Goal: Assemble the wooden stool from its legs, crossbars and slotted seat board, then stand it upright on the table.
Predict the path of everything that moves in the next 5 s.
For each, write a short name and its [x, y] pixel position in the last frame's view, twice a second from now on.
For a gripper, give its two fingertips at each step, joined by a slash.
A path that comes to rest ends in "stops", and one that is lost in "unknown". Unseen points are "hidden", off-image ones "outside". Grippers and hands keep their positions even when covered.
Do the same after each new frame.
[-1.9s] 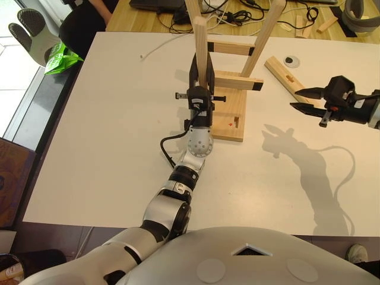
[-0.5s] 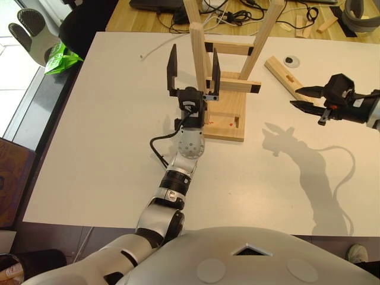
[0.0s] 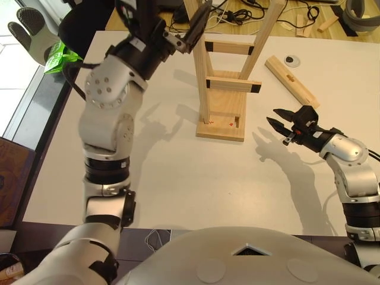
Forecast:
wooden leg: [292, 84] [292, 84] [292, 84] [292, 84] [292, 84] [292, 84] [292, 84] [291, 83] [288, 79] [330, 12] hidden
wooden leg: [201, 73] [201, 73] [198, 77] [196, 82] [198, 85] [199, 89] [197, 92] stops
wooden leg: [198, 36] [198, 36] [198, 36] [198, 36] [196, 37] [193, 37] [190, 37] stops
wooden leg: [261, 39] [261, 39] [261, 40] [259, 40] [253, 37] [249, 36] stops
black-tipped wooden crossbar: [233, 85] [233, 85] [232, 88] [232, 91] [233, 92] [234, 94] stops
black-tipped wooden crossbar: [229, 48] [229, 48] [229, 48] [227, 48] [224, 45] [222, 43] stops
left gripper: [134, 0]/[211, 0] [196, 0]/[222, 21] [190, 0]/[214, 19] [190, 2]/[213, 20] [196, 8]/[220, 26] [201, 12]/[226, 30] outside outside outside outside outside
right gripper: [266, 117]/[273, 110] [255, 123]/[262, 117] [255, 123]/[262, 116] [255, 122]/[262, 116] [255, 122]/[263, 115] [263, 116]/[270, 110] [300, 88]/[305, 89] [297, 96]/[301, 95] [291, 101]/[296, 98] [315, 33]/[334, 36] outside

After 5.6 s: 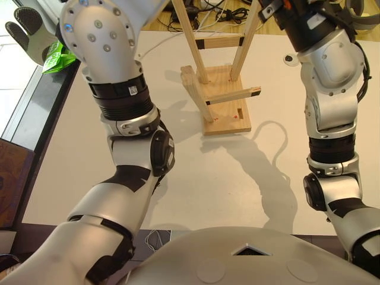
wooden leg: hidden hidden hidden hidden [212, 4] [221, 11] [218, 6] [290, 14] [328, 43] [301, 74] [291, 89]
wooden leg: [197, 93] [197, 93] [197, 93] [197, 93] [198, 93] [198, 93] [198, 93] [198, 93] [198, 93] [207, 92] [201, 88]
black-tipped wooden crossbar: [233, 96] [233, 96] [233, 96] [233, 96] [233, 96] [233, 96] [233, 96] [233, 96] [233, 96] [240, 94] [236, 91]
left gripper: outside outside outside outside [234, 2]/[240, 5] [233, 13]/[240, 27] [229, 3]/[240, 12] [174, 32]/[193, 44] [183, 96]/[201, 111] [200, 103]/[219, 116] [193, 95]/[215, 106]
right gripper: outside outside [226, 0]/[249, 0] outside outside outside outside outside [366, 11]/[371, 18] [323, 52]/[329, 56] [309, 68]/[314, 72]

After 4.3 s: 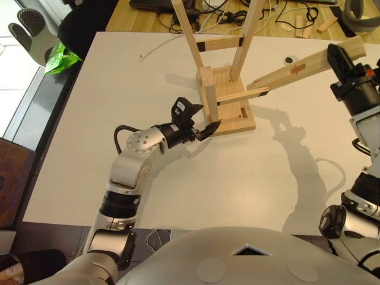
slotted wooden seat board: [226, 99] [226, 99] [226, 99] [241, 97] [240, 96] [239, 96] [239, 95] [239, 95] [248, 96] [257, 97] [255, 97]
wooden leg: [306, 66] [294, 85] [289, 88] [307, 78] [304, 80] [306, 81] [307, 75] [304, 70] [308, 79] [315, 79] [314, 74]
wooden leg: [210, 94] [203, 89] [199, 88] [234, 91] [224, 88] [219, 87] [216, 86] [218, 86] [233, 86] [250, 87] [262, 92]
wooden leg: [190, 38] [191, 38] [191, 38] [209, 37] [212, 35] [212, 33] [212, 32] [213, 32] [223, 33] [234, 37] [225, 44]
wooden leg: [248, 34] [248, 34] [249, 35] [262, 32] [267, 33] [268, 33] [268, 33] [270, 33] [278, 33] [288, 35] [274, 34]
black-tipped wooden crossbar: [242, 96] [238, 91] [235, 92] [265, 89] [257, 90] [253, 90] [251, 90] [253, 90] [266, 90] [281, 89] [286, 87]
black-tipped wooden crossbar: [220, 43] [220, 43] [221, 43] [237, 41] [240, 41] [241, 40] [241, 39] [242, 39] [251, 40] [261, 42] [251, 44]
left gripper: [203, 106]/[221, 121] [195, 98]/[216, 109] [192, 93]/[214, 104] [196, 99]/[217, 108] [198, 97]/[219, 107] [201, 95]/[222, 105] [203, 94]/[225, 104] [205, 94]/[227, 103] [204, 93]/[226, 102] [204, 92]/[226, 101] [205, 88]/[227, 97]
right gripper: [330, 44]/[335, 49] [313, 64]/[319, 68] [306, 67]/[312, 71] [319, 56]/[325, 59] [317, 59]/[324, 62] [316, 59]/[322, 61] [317, 50]/[323, 53] [317, 46]/[324, 48] [318, 57]/[325, 59] [320, 59]/[327, 60] [318, 57]/[325, 57]

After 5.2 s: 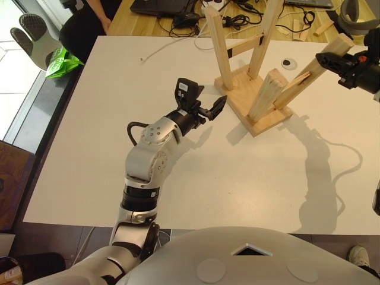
slotted wooden seat board: [253, 97] [255, 95] [255, 93] [253, 93] [251, 93] [253, 92] [257, 89] [262, 89] [267, 90] [268, 92] [270, 95]
wooden leg: [313, 72] [316, 68] [318, 65] [314, 67] [310, 69] [312, 68] [318, 67] [324, 61] [330, 55] [332, 53] [334, 51]
wooden leg: [268, 95] [274, 93] [277, 91] [268, 91] [259, 90] [259, 87] [263, 83] [278, 83] [298, 86] [309, 86] [320, 87]
wooden leg: [220, 48] [221, 46] [222, 45] [219, 43] [217, 41] [221, 38] [228, 35] [233, 37] [237, 43] [242, 48] [247, 54]
wooden leg: [266, 33] [265, 30] [264, 28] [264, 28] [265, 27] [269, 26] [275, 25] [276, 26] [273, 27] [272, 28] [270, 29]
black-tipped wooden crossbar: [289, 87] [292, 83] [293, 80] [288, 82] [284, 84] [285, 82] [290, 79] [299, 76] [311, 73] [317, 72] [322, 71]
black-tipped wooden crossbar: [245, 46] [246, 43] [246, 40] [245, 40] [244, 39] [247, 37] [254, 35] [258, 35] [259, 37] [260, 40] [262, 43]
left gripper: [205, 86]/[227, 95] [206, 84]/[228, 93] [207, 82]/[229, 91] [207, 81]/[229, 90] [207, 79]/[230, 88] [208, 79]/[230, 89] [209, 81]/[231, 91] [243, 82]/[266, 93] [283, 85]/[306, 98] [251, 94]/[272, 109] [220, 102]/[238, 119]
right gripper: [316, 55]/[323, 55] [312, 54]/[319, 55] [305, 55]/[313, 57] [290, 65]/[297, 65] [275, 75]/[281, 73] [271, 73]/[276, 71] [273, 64]/[279, 62] [281, 100]/[285, 98] [290, 149]/[294, 147] [297, 131]/[305, 126] [303, 112]/[316, 104]

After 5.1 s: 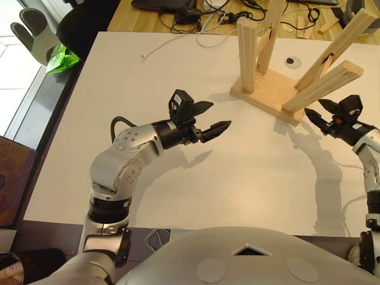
slotted wooden seat board: [270, 95] [264, 87] [251, 109] [246, 116] [246, 116] [248, 115] [248, 115] [248, 116] [248, 123] [240, 136] [236, 137]
wooden leg: [334, 50] [325, 51] [309, 59] [301, 64] [302, 65] [303, 64] [303, 64] [303, 64] [300, 69] [289, 81] [281, 83]
wooden leg: [322, 87] [300, 81] [307, 94] [305, 102] [300, 111] [302, 110] [302, 110] [303, 110] [306, 118] [305, 110] [296, 91]
wooden leg: [248, 55] [235, 43] [221, 68] [214, 80] [214, 96] [215, 93] [215, 93] [216, 94] [216, 107] [207, 97] [204, 78]
wooden leg: [270, 30] [267, 25] [242, 40] [231, 46] [229, 49] [232, 46] [232, 47] [232, 47] [226, 57] [218, 70] [212, 72]
black-tipped wooden crossbar: [324, 71] [310, 68] [302, 80] [295, 87] [293, 90] [295, 90] [295, 90] [296, 90] [295, 96] [289, 102] [282, 94]
black-tipped wooden crossbar: [262, 43] [254, 35] [235, 57] [226, 66] [224, 74] [226, 72] [226, 72] [227, 72] [223, 83] [214, 87] [209, 81]
left gripper: [214, 103]/[232, 121] [201, 97]/[220, 112] [191, 124]/[204, 141] [197, 88]/[211, 106] [193, 99]/[206, 116] [193, 100]/[207, 116] [198, 106]/[207, 116] [203, 112]/[207, 116] [204, 128]/[204, 131] [193, 137]/[193, 139] [184, 129]/[184, 132]
right gripper: [304, 108]/[318, 100] [277, 100]/[291, 94] [278, 118]/[291, 109] [275, 125]/[288, 115] [274, 130]/[287, 121] [285, 136]/[287, 129] [285, 137]/[287, 132] [286, 139]/[287, 136] [288, 146]/[289, 143] [286, 157]/[287, 153] [287, 151]/[289, 148]

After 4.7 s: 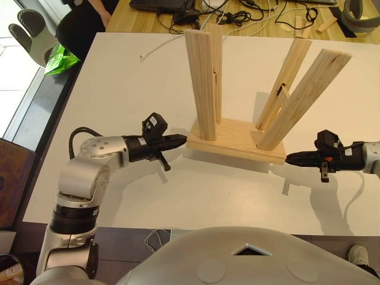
slotted wooden seat board: [236, 141] [236, 134] [235, 131] [236, 131] [235, 131] [232, 132] [230, 134] [233, 115] [232, 77] [222, 50] [221, 50]
wooden leg: [283, 85] [279, 82] [278, 81] [282, 83] [281, 83] [279, 83] [277, 84] [277, 86] [261, 102] [236, 125] [235, 124]
wooden leg: [304, 100] [290, 85] [284, 78] [287, 80] [286, 80] [284, 81] [282, 83] [284, 75] [277, 72] [262, 82] [261, 81]
wooden leg: [202, 85] [205, 73] [209, 65] [213, 65] [212, 65] [210, 65] [208, 67] [209, 54] [209, 46] [206, 53] [206, 53]
wooden leg: [215, 73] [211, 71] [210, 70] [213, 70] [213, 70] [211, 70] [209, 71] [207, 73] [193, 79] [175, 86] [175, 85]
black-tipped wooden crossbar: [287, 101] [279, 90] [276, 85] [278, 87] [278, 87] [276, 88] [274, 89] [277, 84] [269, 91] [249, 108] [248, 108]
black-tipped wooden crossbar: [210, 85] [208, 78] [210, 74] [213, 74] [212, 74] [210, 75] [208, 76] [207, 68] [201, 68] [191, 79] [190, 79]
left gripper: [186, 137]/[187, 140] [182, 124]/[183, 127] [178, 120]/[178, 123] [180, 130]/[181, 132] [186, 134]/[187, 136] [186, 132]/[186, 135] [185, 134]/[186, 137] [176, 124]/[176, 128] [174, 88]/[175, 93] [173, 58]/[175, 61] [143, 79]/[145, 79]
right gripper: [285, 160]/[286, 157] [289, 145]/[290, 142] [294, 136]/[295, 133] [290, 141]/[291, 139] [277, 150]/[278, 148] [273, 153]/[275, 150] [270, 156]/[272, 153] [275, 154]/[277, 151] [283, 128]/[285, 125] [288, 96]/[290, 93] [293, 100]/[296, 99]

